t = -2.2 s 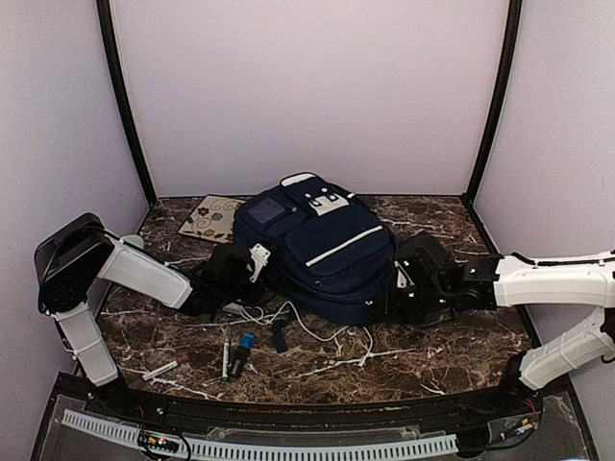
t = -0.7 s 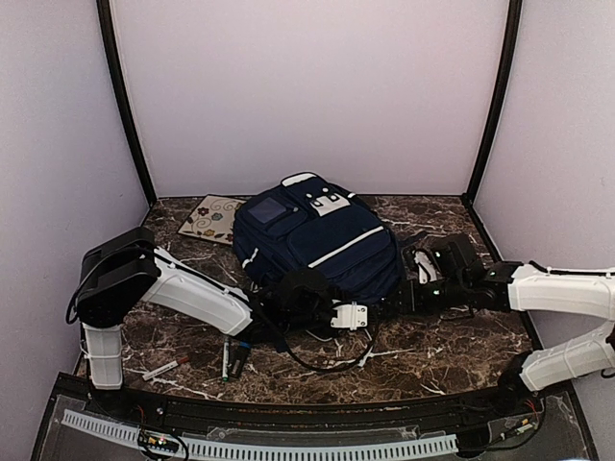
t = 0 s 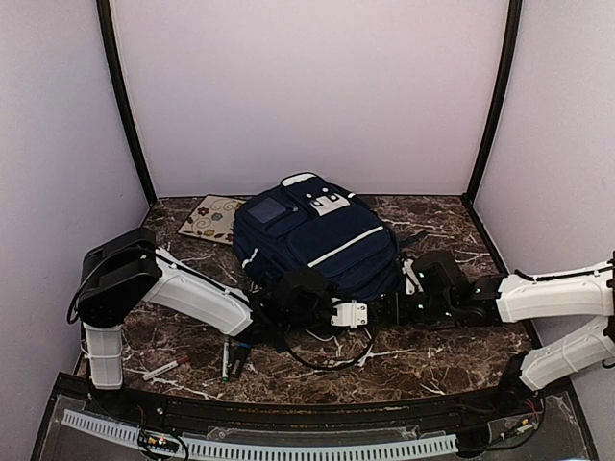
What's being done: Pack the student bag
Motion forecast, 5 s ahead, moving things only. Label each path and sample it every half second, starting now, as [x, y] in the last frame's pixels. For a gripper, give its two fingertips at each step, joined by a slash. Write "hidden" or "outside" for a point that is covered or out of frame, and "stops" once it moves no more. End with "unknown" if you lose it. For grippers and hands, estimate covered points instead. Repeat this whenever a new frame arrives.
navy blue backpack: [317, 246] [317, 249] [317, 252] [317, 256] [316, 264] [315, 266] [314, 266] [312, 267] [311, 267] [312, 269] [315, 273]
white charger with cable: [271, 318] [270, 318] [269, 319] [267, 319] [261, 320] [259, 321] [258, 321] [251, 322] [248, 324] stops
robot's left gripper: [356, 297]/[356, 300] [356, 296]/[356, 300] [351, 298]/[352, 301] [321, 304]/[321, 307] [298, 309]/[300, 330] [375, 275]/[382, 299] [373, 287]/[378, 303] [357, 293]/[357, 295] [332, 298]/[333, 300] [333, 298]/[333, 299] [339, 278]/[348, 310]
robot's right gripper: [378, 307]/[388, 306] [385, 298]/[386, 297] [401, 291]/[402, 291] [410, 277]/[411, 277] [403, 276]/[404, 276] [397, 284]/[397, 284] [396, 286]/[397, 286] [402, 277]/[403, 277] [395, 253]/[395, 253] [393, 255]/[395, 255] [406, 245]/[416, 246]

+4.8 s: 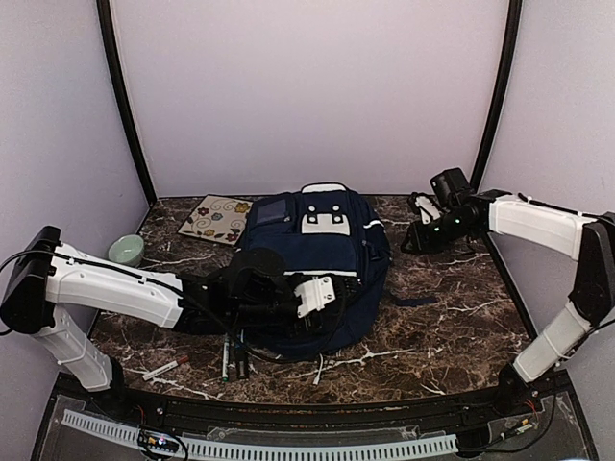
navy blue backpack: [312, 270] [316, 273] [316, 273] [322, 270] [327, 267] stops
robot's left gripper: [337, 294]/[342, 316] [312, 235]/[331, 263] [219, 266]/[244, 276] [251, 289]/[271, 302] [275, 281]/[290, 303] [257, 224]/[276, 236] [271, 238]/[286, 247] [271, 230]/[287, 235] [294, 236]/[314, 248] [300, 240]/[318, 257] [301, 243]/[310, 252]
robot's right gripper: [401, 249]/[410, 248] [391, 252]/[400, 253] [376, 279]/[391, 281] [386, 268]/[388, 269] [394, 223]/[400, 224] [406, 221]/[415, 223] [379, 241]/[390, 246] [392, 246]/[402, 249] [383, 268]/[392, 269] [381, 266]/[390, 267] [404, 255]/[413, 256]

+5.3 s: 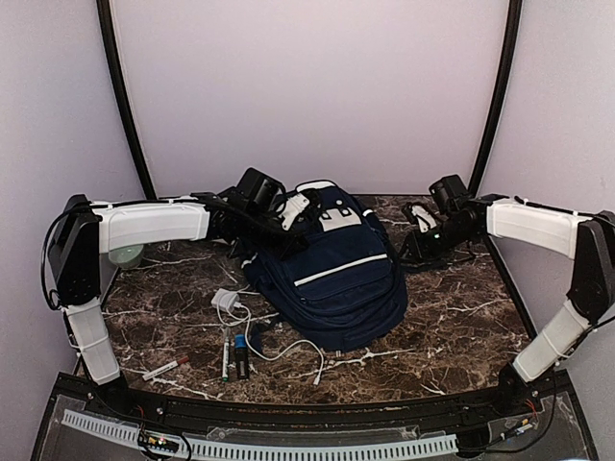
navy blue backpack: [327, 267] [327, 267] [326, 267] [326, 267] [325, 267] [324, 266] [323, 266] [323, 267] [326, 248] [346, 259] [338, 263]
robot's left gripper: [303, 244]/[307, 248] [302, 244]/[306, 248] [300, 244]/[304, 249] [299, 244]/[303, 249] [297, 244]/[302, 249] [296, 245]/[305, 256] [330, 217]/[348, 241] [262, 198]/[286, 206] [247, 227]/[260, 228] [285, 259]/[294, 272] [335, 171]/[348, 194]
robot's right gripper: [399, 259]/[407, 259] [390, 265]/[397, 262] [389, 274]/[396, 269] [388, 274]/[397, 266] [382, 275]/[386, 264] [387, 267]/[388, 266] [385, 277]/[386, 276] [382, 282]/[382, 282] [390, 224]/[390, 224] [400, 217]/[401, 217] [382, 193]/[383, 193]

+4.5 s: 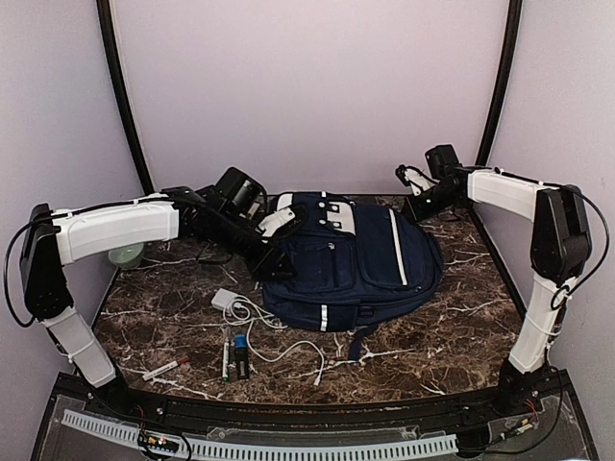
navy blue backpack: [348, 260] [336, 263] [336, 263] [337, 264] [333, 261] [326, 256] [319, 252] [322, 262] [332, 282] [330, 282] [326, 280]
white charger with cable: [250, 325] [246, 327] [246, 327] [246, 327] [246, 327] [246, 328] [246, 328] [240, 330] [230, 333] stops
robot's left gripper: [287, 262]/[297, 275] [336, 170]/[350, 194] [335, 190]/[342, 208] [354, 195]/[356, 207] [357, 197]/[358, 199] [319, 181]/[320, 182] [322, 184]/[322, 186] [333, 209]/[332, 211] stops
robot's right gripper: [400, 215]/[400, 215] [382, 192]/[383, 192] [379, 186]/[379, 185] [380, 186]/[380, 186] [394, 196]/[395, 195] [404, 244]/[404, 244] [405, 211]/[408, 208] [405, 210]/[407, 201] [406, 242]/[410, 229] [391, 250]/[396, 237] [387, 236]/[388, 235]

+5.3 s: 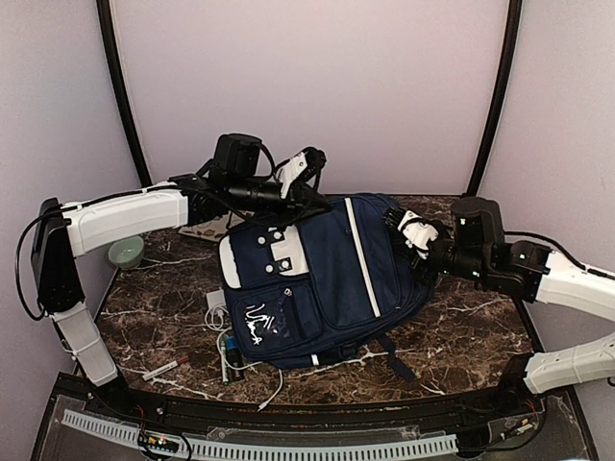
navy blue backpack: [325, 279] [315, 271] [307, 266] [304, 264] [306, 263] [307, 265] [325, 266] [359, 258] [371, 258] stops
robot's left gripper: [328, 203]/[329, 206] [311, 189]/[312, 191] [302, 186]/[304, 187] [305, 184]/[307, 185] [310, 188]/[311, 189] [312, 189]/[313, 190] [294, 173]/[314, 186] [270, 294]/[279, 306] [300, 266]/[312, 275] [217, 251]/[244, 259] [146, 348]/[173, 357]
robot's right gripper: [391, 246]/[391, 245] [388, 280]/[389, 279] [354, 293]/[355, 292] [346, 290]/[356, 271] [352, 203]/[366, 201] [335, 225]/[337, 225] [387, 227]/[387, 228] [414, 235]/[414, 236] [413, 238]/[414, 238] [404, 233]/[404, 234] [404, 238]/[404, 240]

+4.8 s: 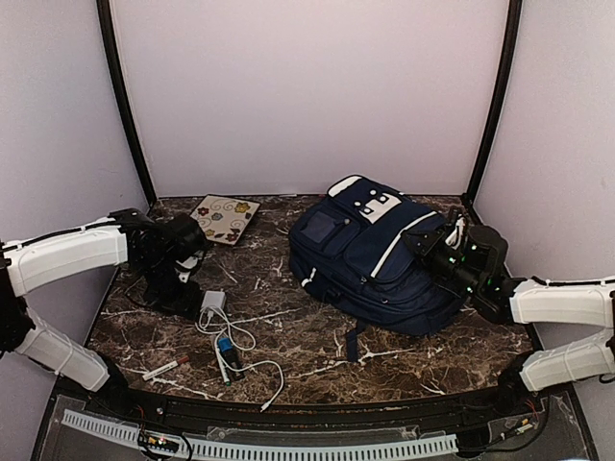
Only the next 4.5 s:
white marker with red cap: [165, 368] [167, 369] [168, 370] [184, 366] [197, 362] [197, 362] [198, 363] [209, 344] [230, 301] [321, 270]
robot's left gripper: [173, 313]/[198, 319] [146, 353]/[177, 365] [160, 366]/[179, 377] [180, 367]/[185, 369] [194, 359]/[211, 363] [191, 364]/[205, 368] [194, 367]/[200, 369] [191, 354]/[195, 356] [215, 310]/[219, 312] [323, 276]/[326, 278]
robot's right gripper: [402, 233]/[403, 235] [406, 242]/[407, 243] [407, 243]/[408, 244] [409, 243]/[409, 245] [411, 244]/[411, 245] [411, 244]/[412, 245] [412, 245]/[412, 246] [413, 246]/[413, 247] [415, 241]/[415, 242] [420, 244]/[434, 260]

